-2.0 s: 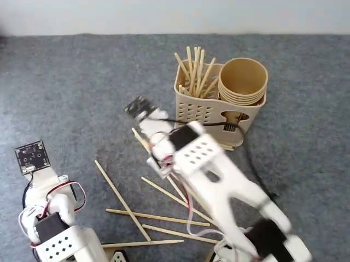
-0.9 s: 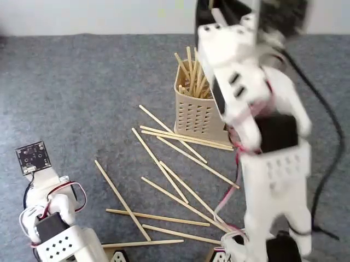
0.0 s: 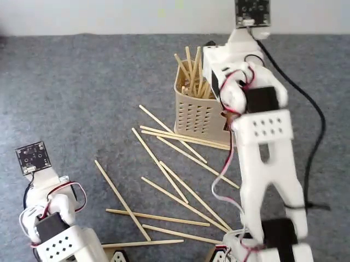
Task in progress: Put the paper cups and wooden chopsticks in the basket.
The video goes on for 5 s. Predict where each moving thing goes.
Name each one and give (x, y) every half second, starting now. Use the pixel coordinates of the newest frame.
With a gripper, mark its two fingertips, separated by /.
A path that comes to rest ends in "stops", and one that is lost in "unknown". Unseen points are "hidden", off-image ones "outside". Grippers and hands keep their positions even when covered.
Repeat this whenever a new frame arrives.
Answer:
wooden chopstick: (186, 137) (186, 137) (186, 137) (186, 137) (186, 137) (186, 137) (186, 137) (186, 138) (182, 136) (171, 129) (160, 121)
wooden chopstick: (188, 141) (188, 141) (188, 141) (188, 141) (188, 141) (188, 141) (188, 141) (187, 142) (186, 147) (184, 156) (182, 163)
left gripper: (67, 195)/(70, 195) (67, 195)/(70, 195) (67, 194)/(70, 194) (78, 168)/(85, 165) (98, 152)/(108, 146) (120, 138)/(133, 129) (138, 128)/(153, 117) (143, 131)/(152, 124) (144, 126)/(149, 122) (139, 111)/(144, 107) (133, 94)/(137, 90)
right gripper: (210, 43)/(227, 47) (231, 81)/(245, 81) (226, 147)/(235, 146) (225, 164)/(231, 164) (224, 170)/(229, 170) (222, 173)/(228, 174) (221, 176)/(226, 177) stops

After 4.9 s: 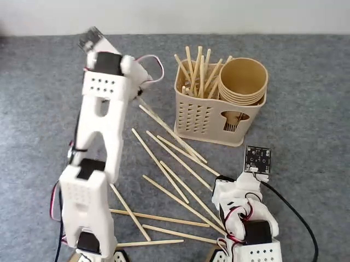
wooden chopstick: (162, 124) (155, 97) (155, 36) (167, 51) (175, 68) (182, 86) (187, 97) stops
left gripper: (136, 99)/(139, 96) (122, 64)/(126, 60) (117, 9)/(121, 5) (136, 20)/(140, 17) (113, 43)/(118, 40) (89, 67)/(95, 63) (74, 102)/(79, 98) (70, 155)/(75, 151) (74, 185)/(79, 181) (77, 189)/(81, 186) (77, 190)/(81, 186)
right gripper: (220, 178)/(226, 179) (220, 178)/(226, 179) (220, 178)/(226, 179) (220, 178)/(226, 178) (221, 178)/(226, 178) (221, 178)/(226, 178) (220, 175)/(226, 176) (218, 170)/(226, 170) (201, 172)/(211, 168) (169, 178)/(181, 171) (161, 175)/(172, 167)

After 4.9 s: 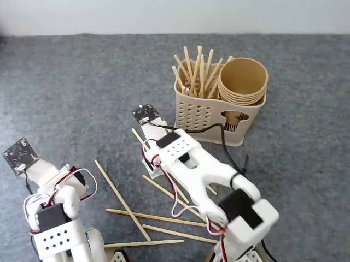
wooden chopstick: (205, 83) (205, 83) (205, 83) (205, 83) (205, 83) (205, 83) hidden (200, 84) (196, 84) stops
wooden chopstick: (160, 165) (162, 164) (162, 153) (157, 104) (188, 56) (206, 32) (206, 47) (206, 72) (205, 85) stops
wooden chopstick: (196, 198) (191, 199) (186, 192) (180, 150) (198, 96) (209, 66) hidden (212, 90) stops
left gripper: (77, 189)/(81, 186) (77, 190)/(81, 186) (77, 190)/(81, 186) (77, 190)/(82, 186) (77, 191)/(82, 187) (78, 191)/(82, 187) (78, 191)/(82, 187) (78, 191)/(82, 187) (78, 191)/(82, 187) (77, 174)/(84, 169) (77, 152)/(86, 145)
right gripper: (160, 176)/(173, 166) (163, 170)/(169, 166) (161, 156)/(167, 153) (157, 108)/(163, 105) (186, 43)/(192, 41) (204, 5)/(211, 4) (203, 34)/(211, 33) (209, 68)/(228, 66) (218, 103)/(238, 100) (220, 140)/(236, 140) (220, 177)/(232, 180)

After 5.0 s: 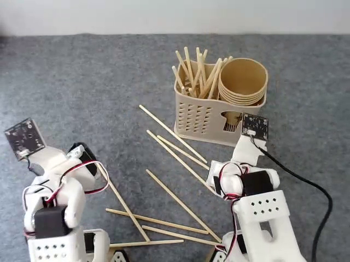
wooden chopstick: (173, 134) (173, 134) (173, 134) (173, 134) (171, 137) (156, 148) (153, 156) (151, 143) (148, 127) (141, 65) (153, 23)
wooden chopstick: (182, 163) (182, 163) (182, 163) (182, 163) (179, 165) (167, 178) (170, 182) (170, 173) (166, 160) (166, 103) (172, 37)
wooden chopstick: (198, 162) (198, 162) (198, 162) (198, 162) (197, 164) (191, 174) (188, 183) (184, 184) stops
left gripper: (77, 152)/(86, 145) (93, 144)/(106, 135) (118, 133)/(132, 122) (134, 137)/(152, 122) (147, 141)/(167, 124) (148, 145)/(157, 140) (147, 152)/(153, 149) (145, 137)/(151, 133) (142, 116)/(148, 113) (130, 46)/(137, 42) (139, 5)/(145, 0)
right gripper: (220, 177)/(232, 180) (222, 187)/(231, 192) stops

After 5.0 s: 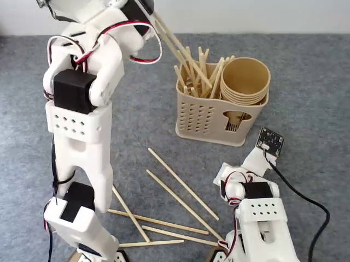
wooden chopstick: (153, 23) (173, 63) (182, 133) (186, 176) (186, 176) (186, 176) (186, 176) (186, 176) (186, 176) (185, 177) (181, 178)
wooden chopstick: (172, 37) (187, 46) (193, 72) (196, 87) stops
wooden chopstick: (183, 184) (183, 184) (183, 185) (182, 186) (182, 186) (182, 186) (182, 186) (182, 186) (182, 186) (180, 187) (176, 191)
left gripper: (139, 5)/(145, 0) (163, 9)/(169, 5) (162, 16)/(185, 5) (140, 32)/(172, 13) (86, 59)/(115, 33) (75, 111)/(87, 104) (56, 154)/(66, 147) (68, 175)/(77, 168) (67, 178)/(76, 171) stops
right gripper: (223, 188)/(231, 194) (223, 188)/(231, 194) (223, 188)/(231, 194) (223, 188)/(231, 194) (223, 188)/(231, 194) (220, 191)/(231, 193) (200, 195)/(212, 192) (177, 200)/(191, 191) (167, 200)/(184, 186) (161, 199)/(177, 184) (161, 197)/(173, 186)

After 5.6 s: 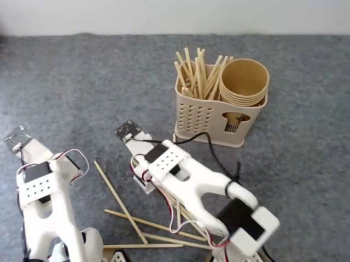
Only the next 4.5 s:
wooden chopstick: (177, 181) (176, 181) (176, 181) (176, 181) (180, 180) (192, 178) (198, 177) stops
wooden chopstick: (170, 195) (169, 196) (169, 197) (168, 196) (166, 180) (166, 141) (187, 74) (216, 23) (214, 45) (206, 63)
wooden chopstick: (177, 208) (177, 209) (177, 210) (177, 209) (176, 195) (175, 158) (188, 89) (216, 37) (214, 61) (209, 91)
right gripper: (161, 193)/(167, 188) (161, 196)/(168, 190) (161, 199)/(169, 192) (161, 198)/(168, 192) (160, 181)/(165, 176) (160, 139)/(166, 135) (181, 65)/(190, 62) (212, 2)/(221, 2) (215, 18)/(231, 19) (225, 41)/(270, 48)

